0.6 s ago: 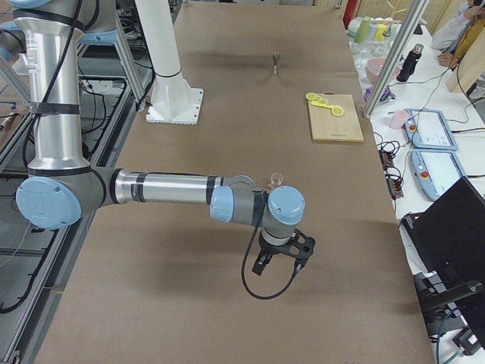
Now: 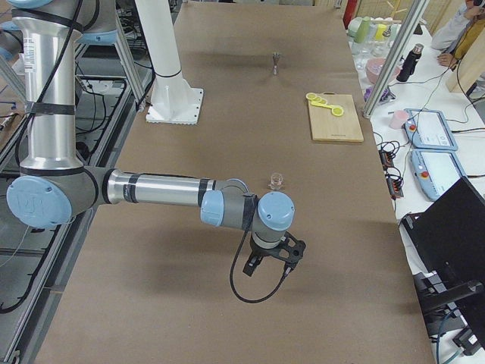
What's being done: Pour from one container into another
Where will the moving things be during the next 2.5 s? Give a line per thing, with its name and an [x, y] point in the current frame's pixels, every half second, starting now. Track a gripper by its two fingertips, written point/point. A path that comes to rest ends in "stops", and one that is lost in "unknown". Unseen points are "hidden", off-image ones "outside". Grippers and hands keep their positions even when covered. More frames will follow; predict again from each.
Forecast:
robot's right gripper: [265, 246]/[251, 269] [263, 248]/[251, 272] [264, 244]/[259, 271] [268, 241]/[264, 268] stops

